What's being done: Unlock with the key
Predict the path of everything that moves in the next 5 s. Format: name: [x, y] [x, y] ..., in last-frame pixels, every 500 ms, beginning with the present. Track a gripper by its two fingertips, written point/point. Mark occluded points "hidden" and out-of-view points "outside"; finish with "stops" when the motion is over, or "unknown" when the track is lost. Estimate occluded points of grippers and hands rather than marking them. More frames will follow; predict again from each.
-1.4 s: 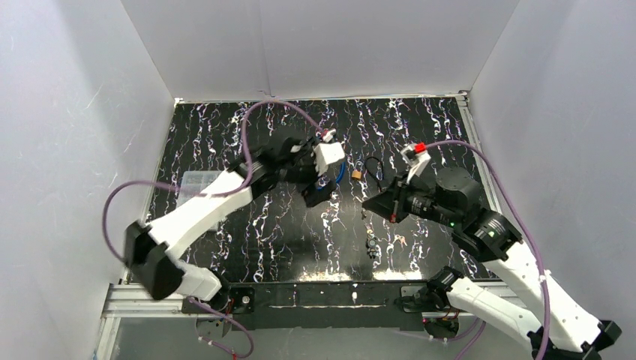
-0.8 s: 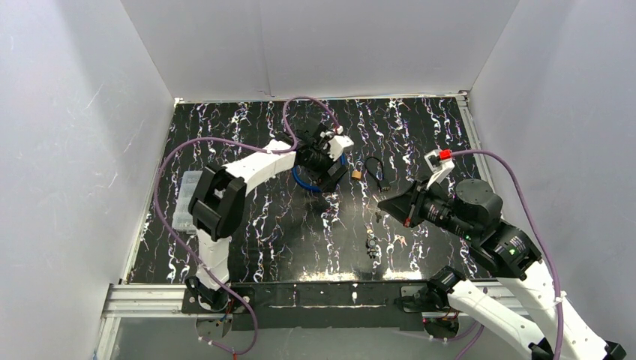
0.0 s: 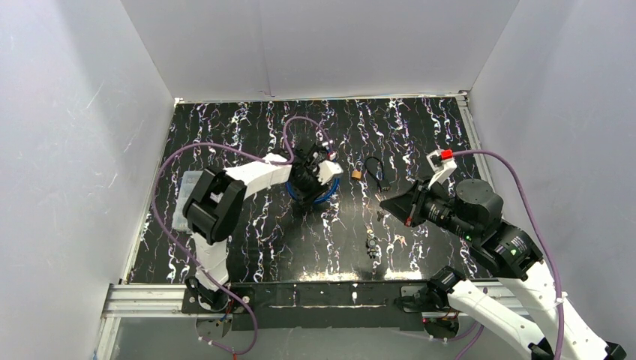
blue cable lock: [312, 180] [308, 184] [305, 188] [303, 191] [304, 192] [302, 214] [295, 235] [291, 239] [291, 238] [294, 233] [294, 231]
small key on a ring: [379, 209] [377, 207] [375, 206] [376, 205] [378, 205] [379, 206] [380, 208] [380, 209] [379, 208] [373, 212] [367, 218]
robot's left gripper: [306, 199]/[310, 206] [281, 223]/[286, 241] [294, 163]/[309, 184] [298, 157]/[313, 173] [304, 161]/[312, 176] [308, 183]/[309, 186] [298, 202]/[299, 218] [304, 204]/[306, 220] [308, 209]/[308, 214] [307, 200]/[307, 203] [301, 205]/[300, 209]
robot's right gripper: [382, 202]/[382, 202] [379, 202]/[379, 202] [377, 200]/[377, 200] [378, 198]/[378, 198] [379, 199]/[379, 199] [382, 200]/[382, 200] [382, 202]/[382, 202] [382, 202]/[382, 202] [381, 202]/[381, 202] [379, 204]/[379, 204] [367, 208]/[367, 208]

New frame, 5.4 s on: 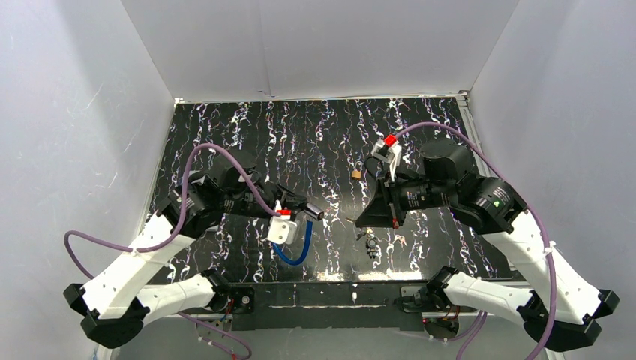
small key on a ring: [358, 228] [356, 227] [352, 224] [348, 220] [343, 217] [340, 216] stops
robot's left gripper: [306, 203]/[305, 207] [305, 202]/[304, 205] [305, 202]/[304, 206] [308, 200]/[307, 204] [308, 194]/[307, 198] stops
robot's right gripper: [356, 223]/[356, 223] [354, 221]/[354, 221] [353, 221]/[353, 221] [349, 219]/[349, 219] [342, 211]/[342, 211] [336, 208]/[336, 208] stops

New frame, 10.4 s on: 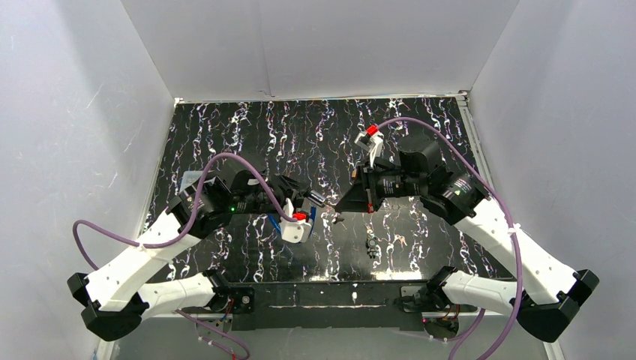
small key on a ring: [335, 212] [335, 210] [337, 210] [335, 208] [334, 206] [335, 205] [341, 205] [344, 205] [343, 204] [341, 202] [342, 199]
robot's left gripper: [309, 190]/[308, 193] [309, 188]/[308, 191] [311, 188]/[310, 191] [311, 187]/[310, 191] [312, 188]/[311, 191] [312, 190]/[312, 193] [320, 188]/[319, 192] [322, 188]/[321, 192] [322, 187]/[321, 190] [319, 184]/[319, 188] [321, 180]/[320, 183]
robot's right gripper: [335, 206]/[335, 206] [336, 203]/[336, 203] [338, 203]/[338, 203] [337, 202]/[337, 202] [334, 200]/[334, 200] [332, 198]/[332, 198] [336, 198]/[341, 195] [350, 198]/[353, 196] [346, 198]/[348, 197] [342, 195]/[342, 195] [340, 194]/[346, 192]

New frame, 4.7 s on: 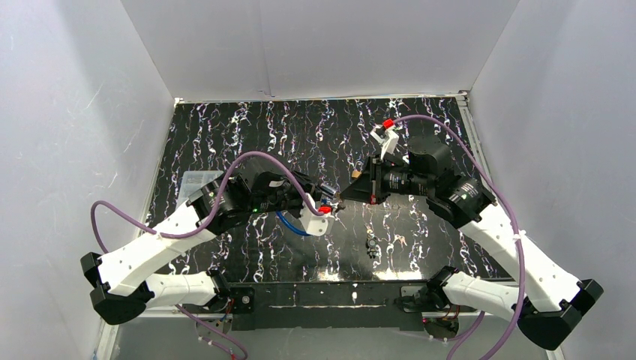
blue cable lock: [305, 208] [305, 208] [306, 211] [312, 203] [313, 197] [314, 191] [316, 190] [319, 192] [325, 193] [321, 190] [310, 190]
small key on a ring: [340, 201] [343, 198] [343, 187] [354, 176] [355, 169] [356, 161] [358, 160] [361, 160] [356, 162] [353, 157] [347, 157]
robot's left gripper: [319, 182]/[318, 186] [319, 182]/[319, 185] [320, 178]/[320, 182] [324, 166]/[324, 170] [323, 157]/[323, 161] [326, 157]/[327, 161] [330, 159]/[330, 163] [326, 150]/[331, 187] [331, 160]/[334, 190] [337, 155]/[337, 180] [340, 169]/[338, 186]
robot's right gripper: [341, 194]/[341, 194] [346, 190]/[352, 188] [355, 197]/[361, 192] [340, 214]/[346, 206] [336, 195]/[340, 191] [342, 187]/[349, 182] [342, 190]/[342, 190] [351, 191]/[351, 191] [352, 191]/[352, 191] [349, 189]/[349, 189] [341, 185]/[341, 185]

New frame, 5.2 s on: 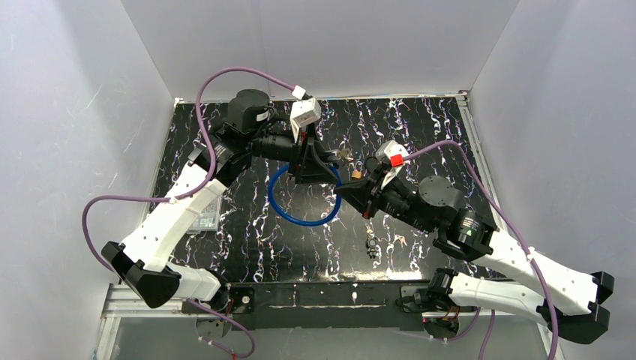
blue cable lock: [305, 190] [307, 193] [286, 185] [285, 185] [284, 183] [287, 177] stops
small key on a ring: [344, 157] [342, 163] [332, 186] [332, 189] [329, 190] [334, 177] [337, 169] [336, 171] [334, 173] [332, 177] [331, 181]
robot's left gripper: [339, 169]/[339, 180] [334, 173]/[334, 184] [321, 178]/[321, 191] [320, 180]/[320, 193] [320, 178]/[320, 192] [323, 167]/[324, 181] [325, 162]/[327, 176] [324, 166]/[326, 180] [324, 167]/[325, 181] [322, 169]/[323, 183] [321, 169]/[320, 185]
robot's right gripper: [337, 185]/[337, 185] [337, 192]/[338, 190] [363, 182]/[366, 176] [340, 190]/[343, 185] [330, 195]/[333, 188] [345, 203]/[352, 193] [352, 176]/[360, 163] [329, 179]/[336, 166] [331, 175]/[335, 168] [330, 172]/[330, 172] [329, 176]/[329, 176]

